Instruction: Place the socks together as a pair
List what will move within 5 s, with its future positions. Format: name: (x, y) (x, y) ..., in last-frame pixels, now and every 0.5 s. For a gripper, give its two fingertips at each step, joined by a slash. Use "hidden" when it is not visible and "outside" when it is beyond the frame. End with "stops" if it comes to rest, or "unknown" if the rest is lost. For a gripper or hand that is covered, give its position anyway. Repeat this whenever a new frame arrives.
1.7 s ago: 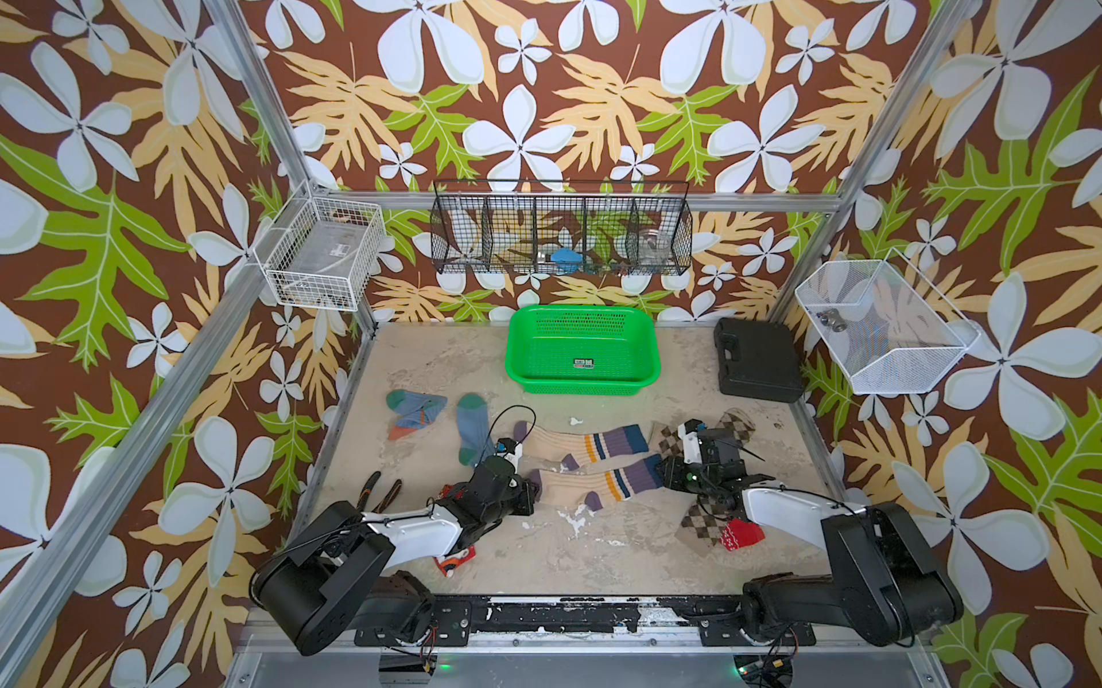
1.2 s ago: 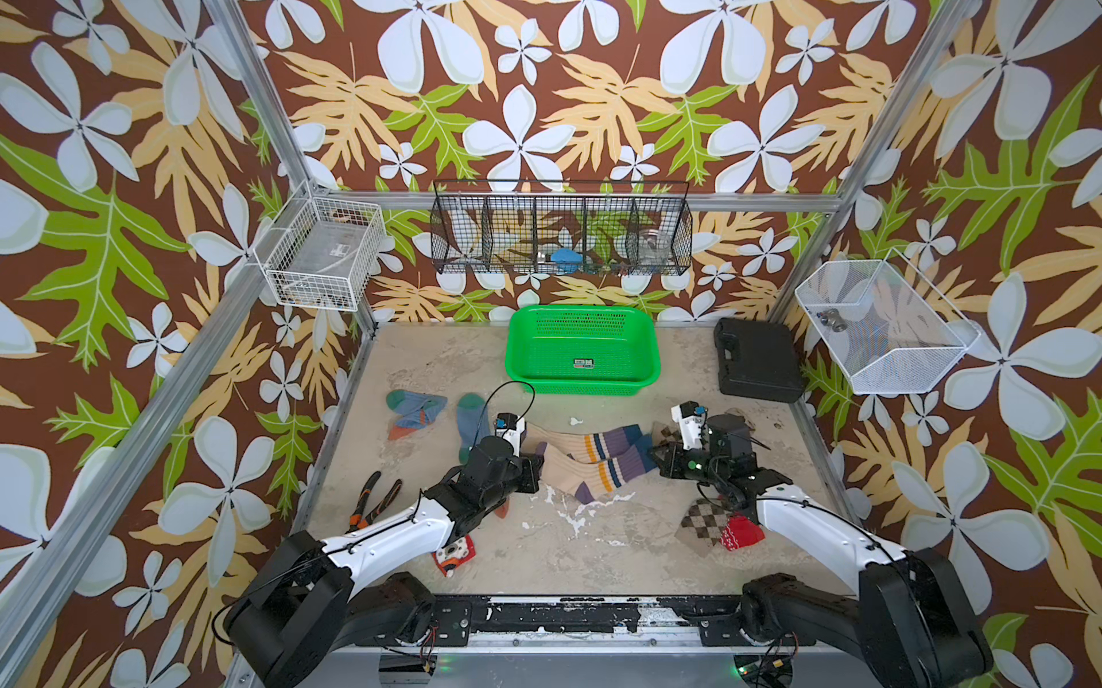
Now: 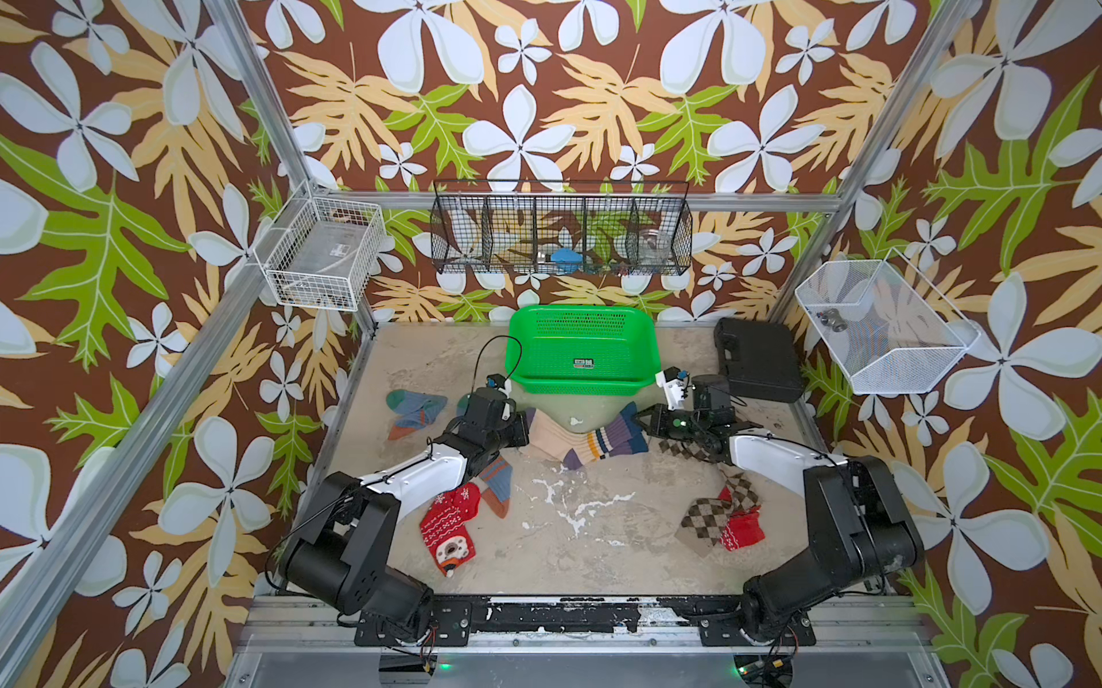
beige and purple striped sock: (585, 440) (586, 442) (587, 444) (584, 445) (584, 449) (583, 451) (582, 451) (577, 445) (563, 445) (571, 412) (579, 379)
beige and purple striped sock: (582, 444) (582, 444) (582, 444) (582, 444) (582, 444) (582, 444) (582, 444) (577, 443) (563, 440) (571, 408) (579, 376)
robot's left gripper: (524, 421)/(526, 421) (516, 429)/(521, 428) (502, 433)/(529, 429) (516, 435)/(523, 434) (520, 441)/(522, 440) (517, 445)/(519, 445) (519, 447)/(522, 446) (518, 433)/(520, 433) (498, 435)/(500, 434) (496, 436)/(498, 436) (511, 394)/(513, 394)
robot's right gripper: (632, 418)/(632, 418) (630, 427)/(630, 427) (636, 432)/(652, 435) (630, 432)/(647, 434) (639, 434)/(655, 435) (635, 446)/(651, 447) (629, 445)/(630, 446) (632, 437)/(650, 436) (607, 436)/(625, 434) (604, 441)/(617, 440) (607, 394)/(609, 394)

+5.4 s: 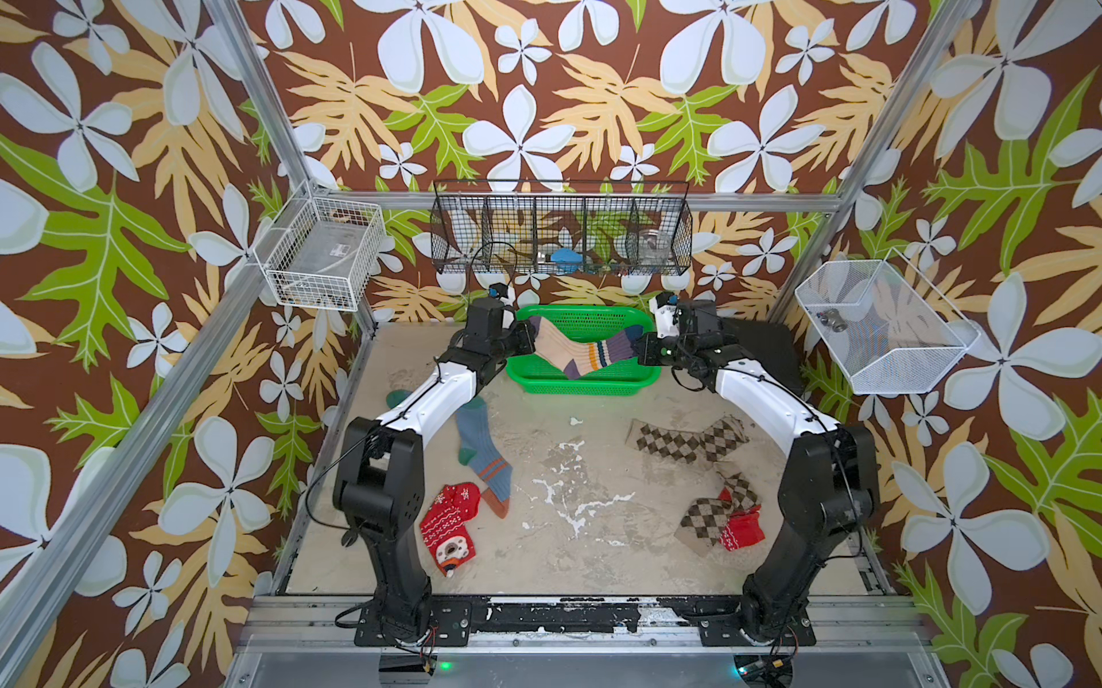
brown argyle sock: (687, 440) (687, 440) (687, 440) (687, 440) (678, 446) (631, 472) (602, 487) stops
robot's left gripper: (532, 329)/(535, 328) (536, 349)/(543, 348) (521, 326)/(548, 324) (490, 434)/(516, 431) (489, 439)/(514, 436) (489, 436)/(514, 434) (484, 435)/(509, 433) (488, 441)/(513, 438) (508, 468)/(533, 468) (533, 473)/(558, 479) (535, 475)/(559, 482)
robot's right gripper: (631, 344)/(632, 344) (621, 359)/(625, 359) (627, 345)/(646, 343) (630, 427)/(647, 425) (628, 437)/(641, 436) (584, 448)/(584, 448) (549, 444)/(550, 444) (630, 469)/(637, 469) (665, 448)/(682, 450) (658, 500)/(674, 501) (661, 528)/(679, 529)

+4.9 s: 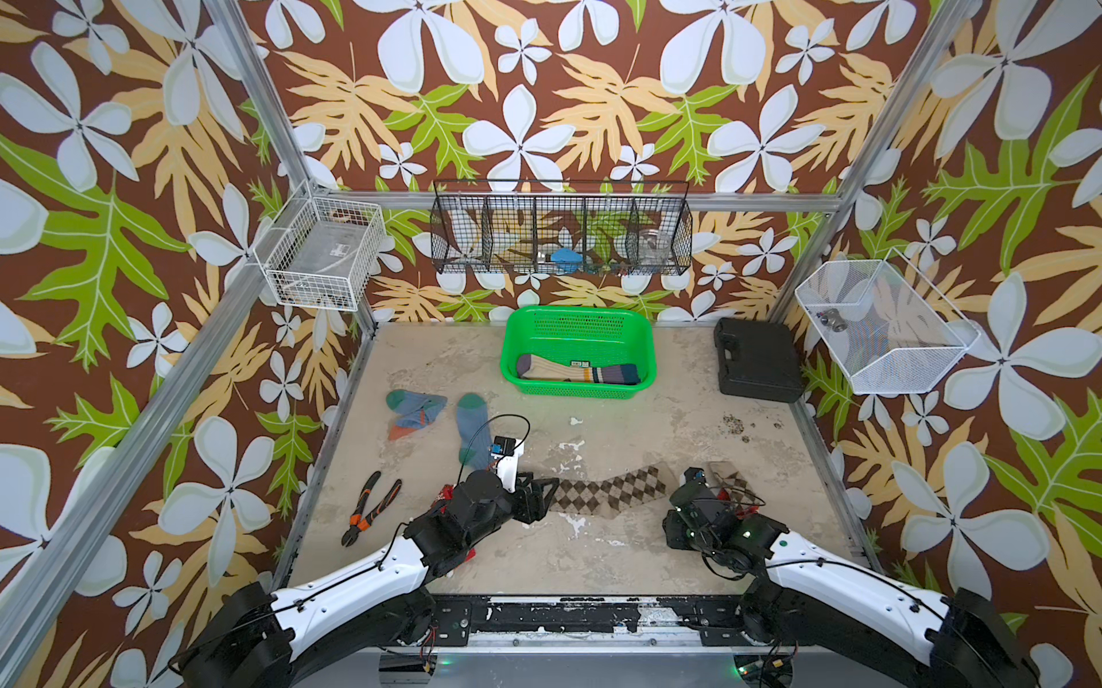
brown argyle sock: (716, 504) (699, 507) (674, 510) (670, 513) (657, 505) (605, 462) (576, 439) (564, 447) (582, 448) (613, 470) (616, 468)
red Christmas sock: (735, 518) (720, 521) (693, 525) (691, 525) hidden (685, 523) stops
robot's left gripper: (534, 475)/(558, 482) (535, 475)/(558, 482) (532, 475)/(556, 482) (529, 474)/(554, 481) (527, 470)/(552, 476) (525, 462)/(551, 467) (520, 464)/(545, 471) (522, 468)/(545, 475) (510, 463)/(533, 469) (533, 477)/(557, 483) (551, 500)/(577, 519)
robot's right gripper: (664, 525)/(681, 527) (643, 522)/(657, 522) (613, 506)/(628, 504) (635, 546)/(639, 544) (628, 490)/(628, 490) (604, 430)/(604, 430) (593, 400)/(593, 400) (594, 414)/(594, 414) (627, 409)/(627, 409) (657, 434)/(657, 434) (655, 430)/(655, 430)

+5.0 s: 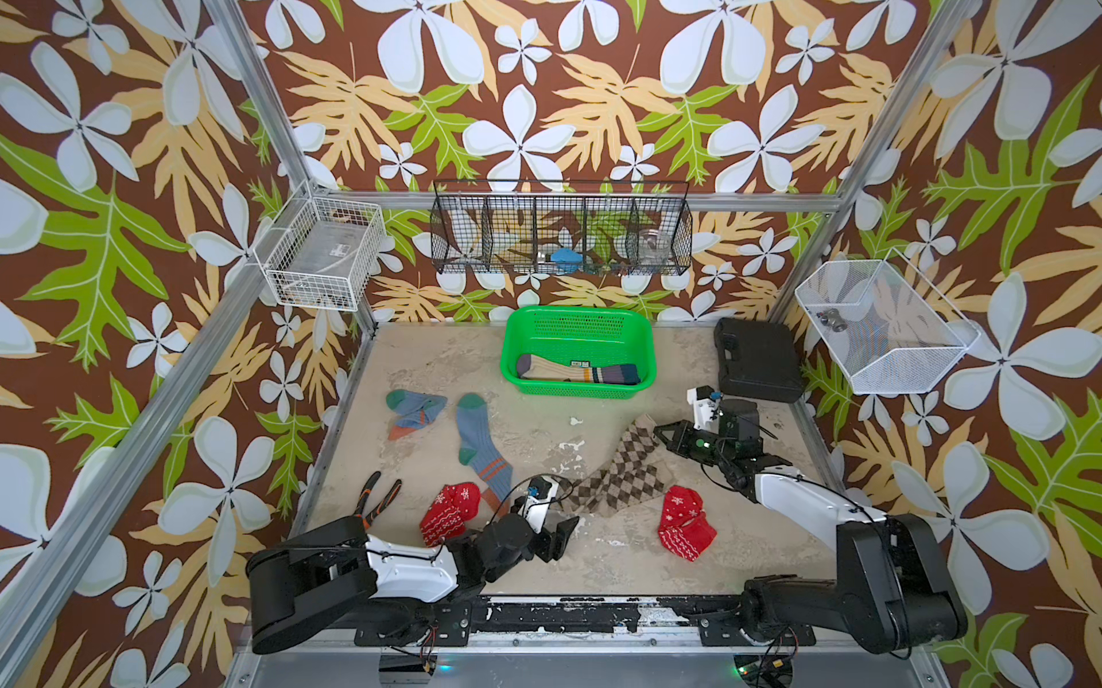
brown argyle sock: (616, 468) (618, 468) (620, 464) (600, 458) (597, 452) (596, 447) (596, 449) (598, 461) (608, 482) stops
robot's left gripper: (551, 500)/(577, 519) (568, 497)/(586, 510) (589, 484)/(591, 485) (564, 454)/(565, 454) (542, 441)/(562, 444) (520, 441)/(552, 445) (529, 438)/(544, 438) (539, 431)/(541, 431) (550, 485)/(552, 485) (540, 491)/(564, 494) (550, 490)/(563, 492)
robot's right gripper: (655, 430)/(655, 430) (653, 432)/(653, 432) (653, 434)/(653, 434) (648, 459)/(648, 459) (647, 433)/(650, 435) (664, 432)/(676, 436) (651, 448)/(663, 449) (659, 431)/(659, 431) (665, 459)/(665, 459) (663, 464)/(681, 467) (659, 478)/(661, 478)

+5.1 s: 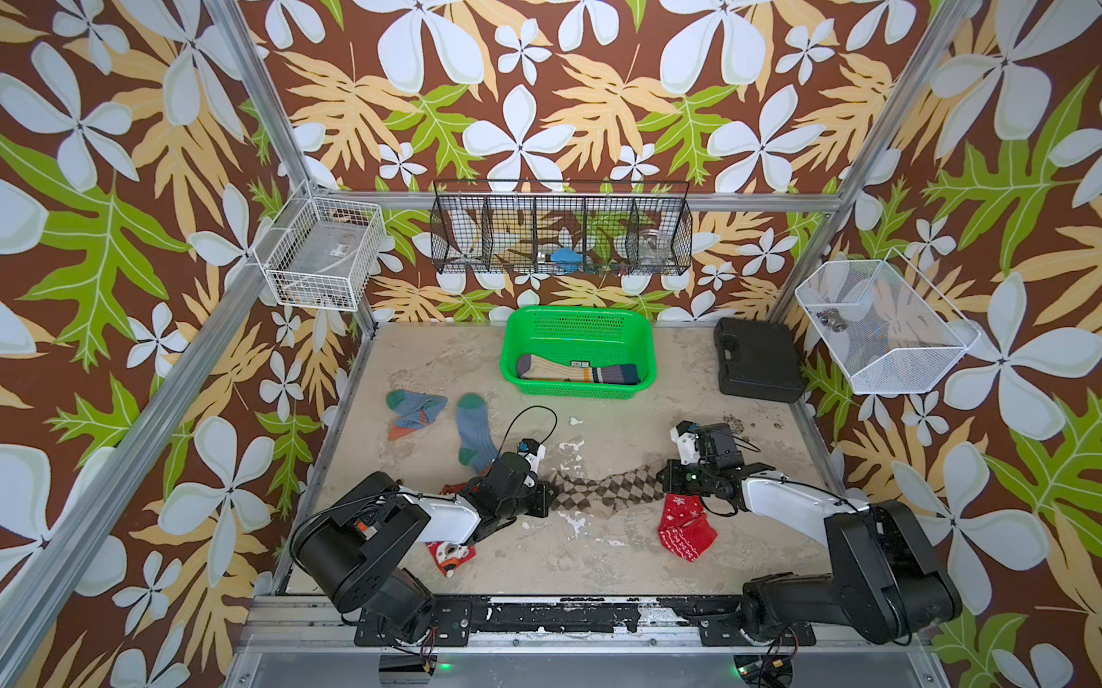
brown argyle sock: (604, 492) (606, 441) (589, 359) (579, 363) (568, 365) stops
brown argyle sock: (606, 487) (607, 438) (589, 356) (579, 361) (567, 364) stops
red Christmas sock: (685, 523) (685, 523) (685, 523) (685, 523) (685, 523) (685, 523) (667, 514) (632, 499) (596, 483) (594, 482) (610, 482)
robot's left gripper: (554, 492)/(558, 493) (561, 434)/(564, 435) (541, 347)/(544, 346) (530, 350)/(544, 349) (513, 340)/(553, 340) (545, 440)/(580, 447) (540, 454)/(573, 461) (528, 450)/(561, 456) (523, 464)/(556, 468) (532, 476)/(564, 480) (543, 476)/(575, 480)
robot's right gripper: (658, 477)/(658, 477) (654, 410)/(655, 410) (631, 342)/(632, 342) (617, 348)/(620, 349) (638, 373)/(659, 373) (658, 464)/(683, 463) (653, 495)/(670, 494) (558, 488)/(572, 482) (595, 470)/(612, 463) (590, 468)/(594, 466) (645, 464)/(646, 463)

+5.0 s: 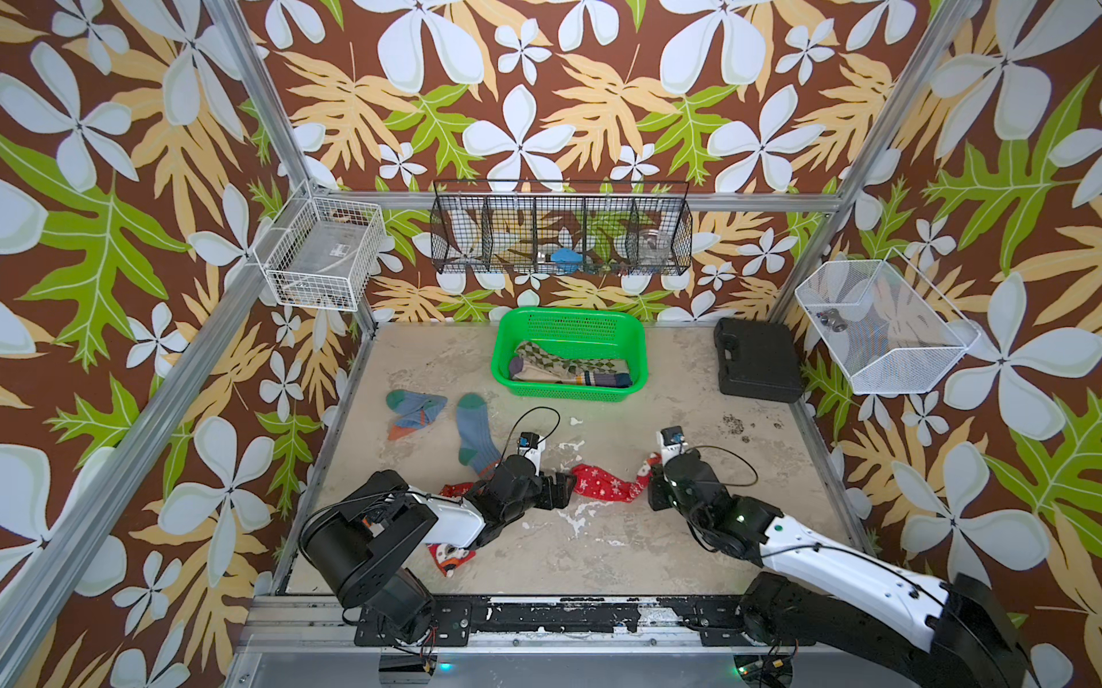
red Christmas sock: (449, 526) (449, 526) (449, 526) (449, 526) (449, 526) (449, 526) (447, 525) (477, 522) (551, 510) (577, 504) (577, 504)
robot's left gripper: (544, 476)/(576, 480) (567, 478)/(594, 484) (581, 479)/(586, 480) (540, 474)/(563, 475) (450, 450)/(481, 438) (414, 459)/(435, 438) (419, 453)/(439, 434) (424, 440)/(444, 424) (442, 439)/(462, 427) (486, 453)/(510, 448) (524, 457)/(551, 457)
robot's right gripper: (652, 468)/(653, 468) (662, 481)/(678, 481) (657, 466)/(674, 465) (629, 482)/(644, 477) (541, 534)/(551, 520) (469, 559)/(480, 546) (462, 554)/(471, 546) (499, 521)/(499, 521) (612, 494)/(612, 494) (630, 506)/(633, 505) (641, 483)/(649, 483)

